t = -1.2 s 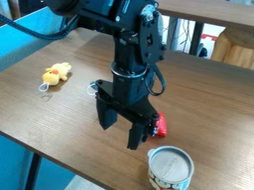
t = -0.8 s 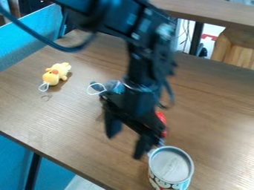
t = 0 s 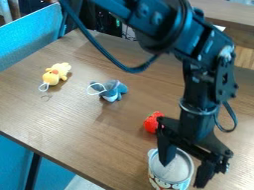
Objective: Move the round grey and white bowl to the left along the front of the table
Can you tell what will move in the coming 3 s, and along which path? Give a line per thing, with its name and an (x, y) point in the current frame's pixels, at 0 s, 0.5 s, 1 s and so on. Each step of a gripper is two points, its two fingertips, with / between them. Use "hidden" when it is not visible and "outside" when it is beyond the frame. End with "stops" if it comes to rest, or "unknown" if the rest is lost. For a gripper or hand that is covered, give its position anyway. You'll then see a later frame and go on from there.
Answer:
round grey and white bowl: (171, 170) (169, 169) (138, 159) (104, 147) (86, 138) (85, 137) (85, 137)
black robot gripper: (166, 165)/(199, 187) (172, 174)/(204, 189) (136, 158)/(163, 178) (97, 139)/(120, 163) (72, 125)/(93, 146) (52, 115)/(72, 133) (46, 103)/(67, 115)

